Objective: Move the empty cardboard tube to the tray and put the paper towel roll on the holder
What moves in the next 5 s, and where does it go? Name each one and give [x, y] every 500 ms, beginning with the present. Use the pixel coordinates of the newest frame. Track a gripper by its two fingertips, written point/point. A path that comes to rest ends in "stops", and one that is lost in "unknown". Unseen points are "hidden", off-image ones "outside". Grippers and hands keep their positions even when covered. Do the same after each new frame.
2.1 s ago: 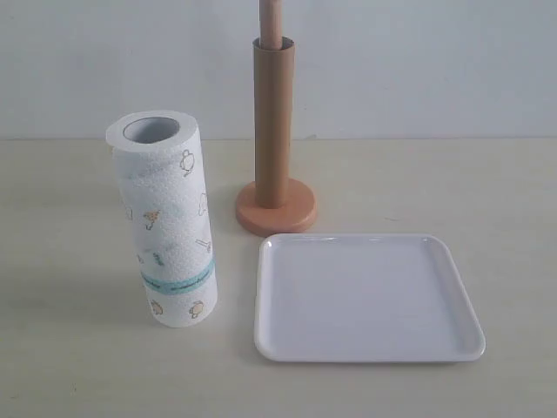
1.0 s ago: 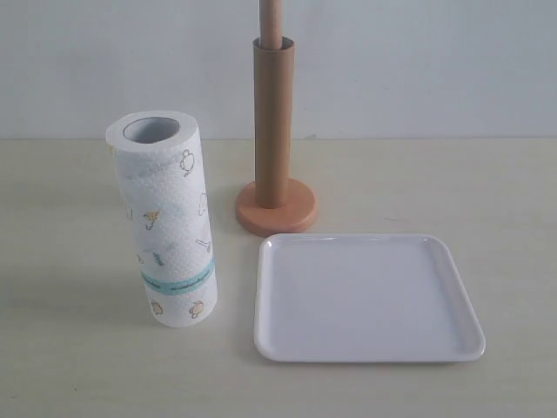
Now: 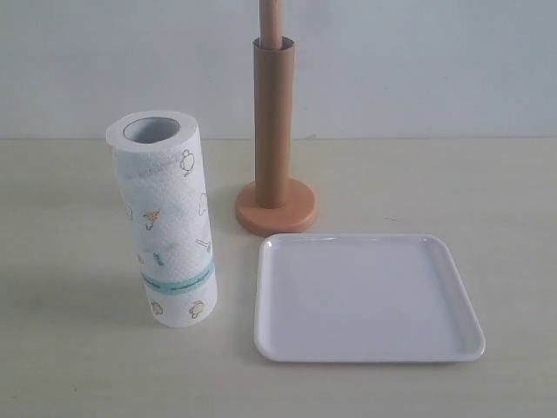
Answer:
robot's right gripper: outside outside [391, 146]/[398, 143] [293, 147]/[345, 134] [284, 137]/[344, 138] [291, 132]/[346, 140] [315, 140]/[328, 142] [318, 158]/[333, 160] [258, 162]/[312, 147] [247, 142]/[299, 125] [243, 101]/[297, 87]

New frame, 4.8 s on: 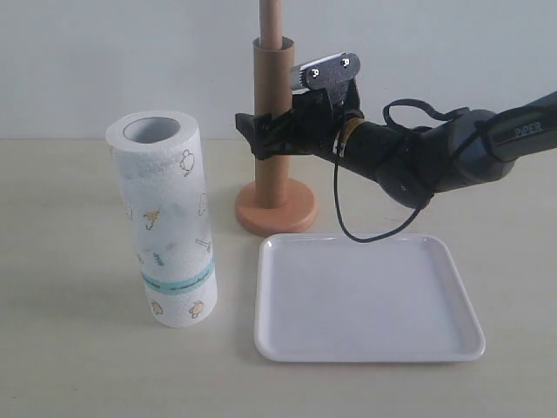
brown cardboard tube: [273, 123] [273, 123] [274, 121] [275, 120] [270, 99] [276, 67] [284, 47] [287, 47] [287, 46] [286, 37] hidden
robot's right gripper: [241, 116]/[293, 100] [247, 98]/[301, 86] [251, 95]/[297, 84] [258, 91]/[289, 86] [250, 57]/[283, 50] outside outside outside outside outside outside

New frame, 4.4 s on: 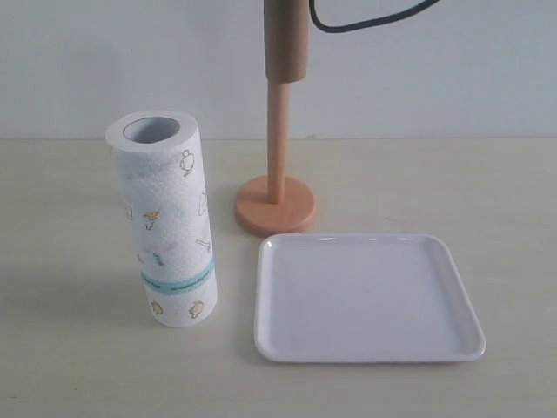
brown cardboard tube: [286, 37] hidden hidden hidden [526, 140] [465, 228] [423, 250] [395, 261] [372, 267] [369, 254] [367, 245]
robot's right gripper: outside outside outside outside outside [407, 249]/[421, 194] [353, 265]/[347, 221] [332, 294]/[331, 249] [342, 300]/[343, 242] [416, 196]/[419, 190] outside

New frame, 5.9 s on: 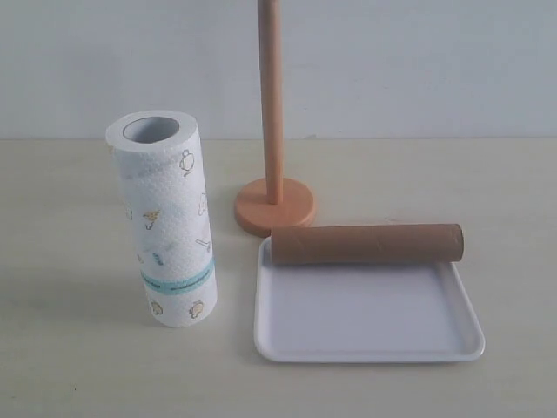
robot's left gripper: outside outside outside outside outside outside outside outside outside [12, 196]/[19, 199] outside/[48, 169]

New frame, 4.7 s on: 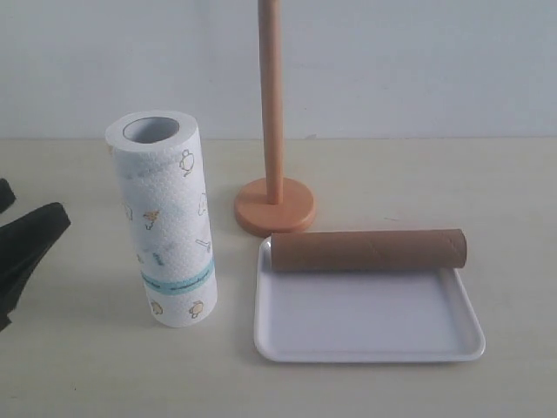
white printed paper towel roll: [166, 216] [166, 216] [166, 216] [169, 216] [172, 215] [174, 216] [174, 218] [129, 124] [140, 32] [212, 7] hidden
robot's left gripper: outside/[43, 189] outside/[54, 177] [49, 192]/[114, 229] [119, 185]/[168, 225] [149, 135]/[195, 175] [171, 156]/[203, 181] [170, 155]/[203, 180] [109, 25]/[143, 32] outside outside outside

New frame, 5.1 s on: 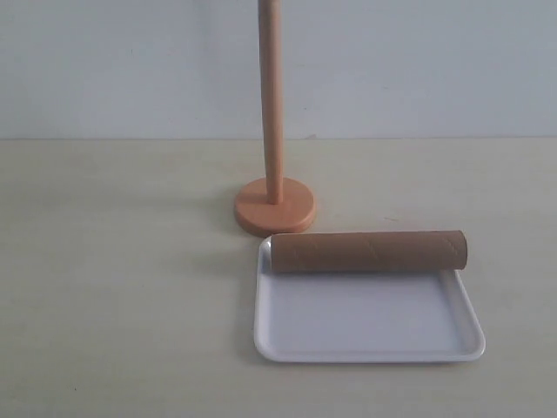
white printed paper towel roll: hidden [231, 2] [243, 2] [247, 1] hidden hidden hidden [233, 2] [247, 4] [259, 7] [265, 17]

